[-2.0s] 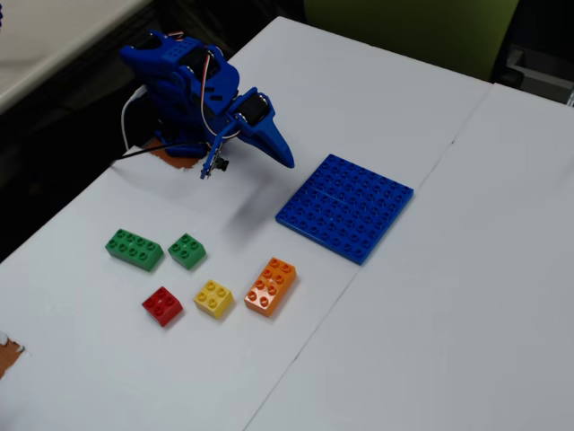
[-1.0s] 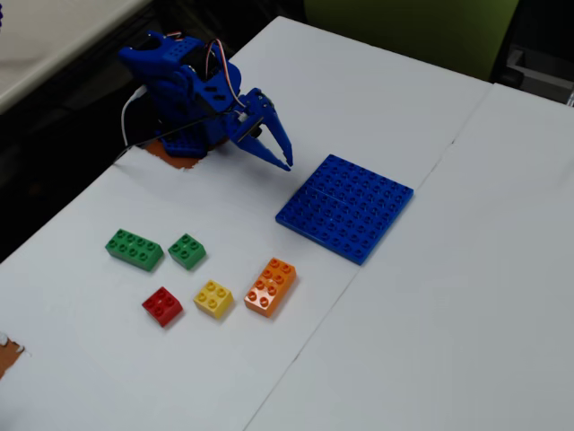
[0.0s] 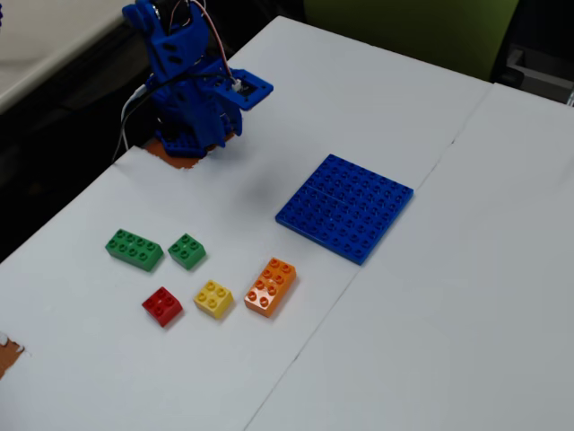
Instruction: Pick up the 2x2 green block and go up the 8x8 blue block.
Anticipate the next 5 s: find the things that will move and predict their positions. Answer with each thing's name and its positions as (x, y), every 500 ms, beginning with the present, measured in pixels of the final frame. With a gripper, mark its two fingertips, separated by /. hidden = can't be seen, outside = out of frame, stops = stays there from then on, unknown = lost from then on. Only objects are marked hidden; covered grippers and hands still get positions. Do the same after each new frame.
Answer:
green 2x2 block: (187, 251) (187, 251) (187, 251) (187, 251) (187, 251) (187, 251) (192, 239) (217, 180) (242, 122) (270, 79) (307, 97)
gripper: (223, 151)/(233, 144) (198, 183)/(218, 172) (176, 243)/(199, 225) (169, 262)/(192, 244) (176, 276)/(200, 257) (178, 275)/(198, 260) (180, 269)/(194, 258) (201, 219)/(216, 209) (228, 147)/(242, 137) (261, 86)/(275, 76) (319, 66)/(334, 52)

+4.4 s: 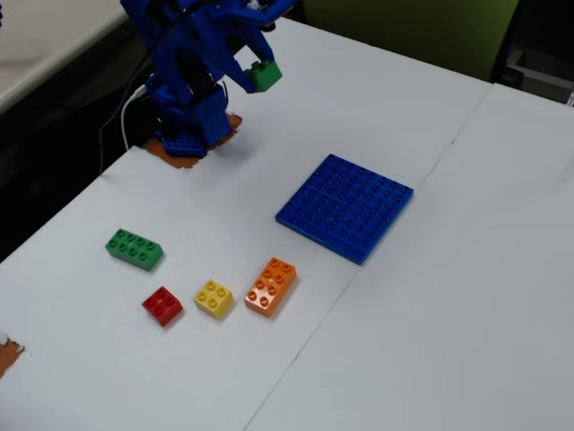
green 2x2 block: (263, 75) (300, 93) (337, 111) (352, 128) (352, 136) (345, 144) (349, 146) (346, 149) (343, 153) stops
gripper: (253, 97)/(267, 87) (311, 59)/(326, 45) (339, 114)/(354, 102) (342, 145)/(355, 133) (344, 153)/(355, 141) (333, 162)/(346, 150) (337, 160)/(350, 149) (336, 166)/(349, 155) (333, 170)/(345, 159) stops

